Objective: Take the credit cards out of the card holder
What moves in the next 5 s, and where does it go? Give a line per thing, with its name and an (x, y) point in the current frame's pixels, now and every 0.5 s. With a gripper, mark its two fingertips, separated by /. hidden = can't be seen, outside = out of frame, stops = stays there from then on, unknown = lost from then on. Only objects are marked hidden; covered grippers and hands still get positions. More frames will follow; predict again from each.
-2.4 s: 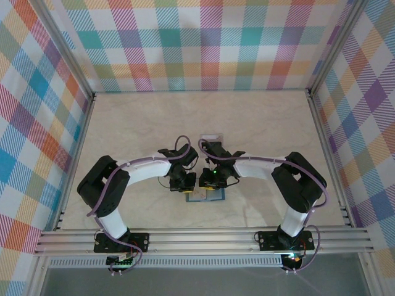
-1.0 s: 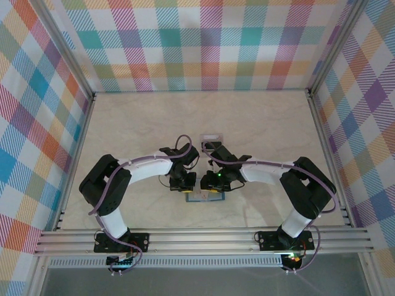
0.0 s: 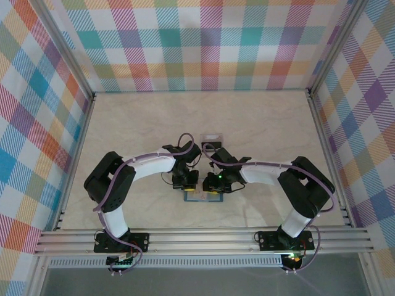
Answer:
pale pink card: (200, 189) (199, 189) (200, 189) (206, 185) (217, 166) (219, 141) (212, 136) (212, 134) (212, 139) stops
robot's left gripper: (191, 189)/(192, 189) (191, 189)/(191, 189) (190, 189)/(190, 189) (190, 189)/(190, 189) (187, 190)/(187, 190) (185, 189)/(185, 189) (181, 191)/(181, 191) (178, 191)/(178, 191) (177, 191)/(177, 191) (176, 192)/(176, 192) (183, 183)/(183, 183)
robot's right gripper: (204, 191)/(209, 191) (203, 190)/(207, 191) (201, 186)/(203, 186) (209, 182)/(209, 182) (220, 165)/(220, 165) (219, 141)/(219, 141) (213, 134)/(213, 134) (211, 132)/(211, 132) (214, 139)/(214, 139) (214, 131)/(214, 123) (214, 147)/(219, 139)

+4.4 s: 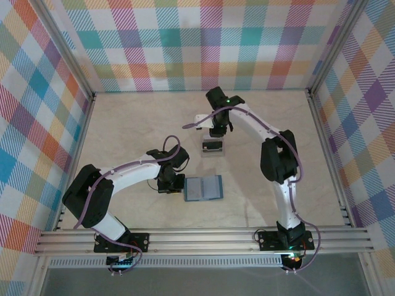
blue card holder: (204, 188) (204, 188) (204, 188) (203, 188) (203, 188) (203, 188) (207, 188) (211, 187) (212, 187) (208, 189) (205, 193)
pale pink patterned card: (194, 189) (194, 189) (194, 189) (193, 189) (193, 189) (193, 189) (197, 189) (202, 189) (202, 189) (198, 190) (195, 192)
robot's left gripper: (177, 192)/(177, 191) (180, 185)/(181, 185) (184, 182)/(184, 182) (179, 187)/(179, 187) (179, 187)/(179, 187) (179, 187)/(179, 187) (179, 187)/(179, 187) (175, 189)/(175, 189) (174, 188)/(174, 188) (179, 186)/(179, 185) (182, 190)/(182, 190)
robot's right gripper: (214, 134)/(213, 127) (213, 140)/(217, 131) (218, 157)/(224, 153) (201, 176)/(205, 177) (186, 187)/(190, 188) (186, 189)/(192, 190) (190, 188)/(199, 188) (196, 189)/(207, 187) (198, 189)/(204, 188) (196, 189)/(198, 188) (198, 190)/(200, 190)

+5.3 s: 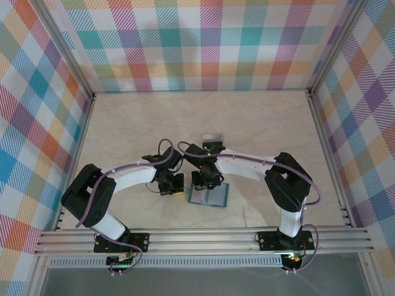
blue card holder: (209, 193) (208, 193) (204, 192) (199, 191) stops
pale pink patterned card: (199, 192) (199, 192) (195, 191) (190, 191) stops
robot's left gripper: (180, 191)/(180, 191) (180, 190)/(180, 190) (179, 190)/(179, 190) (170, 188)/(170, 188) (182, 187)/(182, 187) (182, 188)/(183, 188) (178, 193)/(179, 193) (178, 193)/(178, 193) (180, 183)/(180, 183) (177, 190)/(177, 190) (177, 191)/(177, 191)
robot's right gripper: (201, 189)/(203, 188) (213, 190)/(222, 188) (218, 194)/(227, 193) (207, 190)/(215, 189) (207, 190)/(216, 188) (199, 184)/(208, 183) (188, 188)/(192, 188) (195, 191)/(199, 191) (194, 189)/(197, 190) (189, 187)/(193, 188) (189, 187)/(193, 188)

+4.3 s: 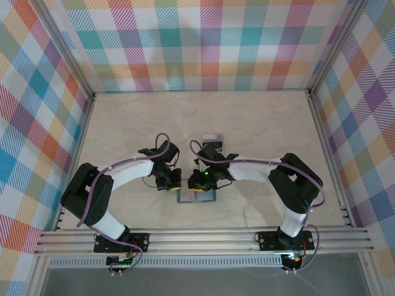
robot's left gripper: (178, 187)/(178, 187) (177, 191)/(177, 191) (177, 191)/(177, 191) (177, 190)/(177, 190) (185, 187)/(185, 187) (183, 188)/(183, 188) (183, 188)/(183, 188) (183, 188)/(183, 188) (182, 188)/(182, 188) (180, 189)/(180, 189) (187, 186)/(187, 186)

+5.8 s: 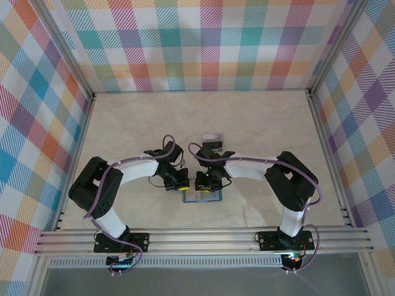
pale pink patterned card: (193, 190) (193, 190) (193, 190) (193, 190) (193, 190) (193, 190) (194, 189) (196, 189) (207, 186) (212, 166) (215, 144)
robot's left gripper: (187, 187)/(187, 187) (186, 188)/(186, 188) (186, 188)/(186, 188) (186, 188)/(186, 188) (186, 188)/(186, 188) (186, 188)/(186, 188) (186, 188)/(186, 188) (186, 188)/(186, 188) (186, 188)/(186, 188) (183, 186)/(184, 186) (181, 182)/(182, 181)
robot's right gripper: (199, 189)/(203, 190) (197, 188)/(201, 189) (196, 190)/(200, 190) (195, 190)/(200, 191) (197, 188)/(199, 189) (197, 188)/(198, 188) (199, 187)/(200, 187) (202, 187)/(202, 187) (211, 182)/(211, 183) (214, 167)/(215, 167) (221, 142)/(221, 142)

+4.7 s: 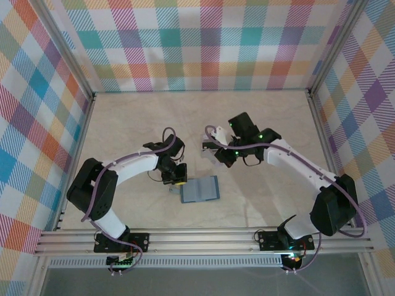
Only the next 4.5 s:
pale pink patterned card: (214, 158) (217, 134) (215, 138) (213, 140) stops
robot's left gripper: (183, 182)/(184, 182) (178, 182)/(180, 182) (174, 185)/(176, 185) (172, 186)/(174, 186) (172, 186)/(174, 186) (160, 177)/(179, 173) (129, 160)/(150, 154) (110, 157)/(131, 152) (116, 149)/(136, 142) (126, 147)/(146, 145)
robot's right gripper: (217, 156)/(217, 156) (219, 133)/(219, 133) (215, 133)/(215, 132) (215, 141)/(215, 141) (213, 137)/(213, 132) (221, 137)/(226, 118) (239, 149)/(256, 137) (262, 150)/(283, 149) (260, 143)/(281, 142) (259, 144)/(279, 143)

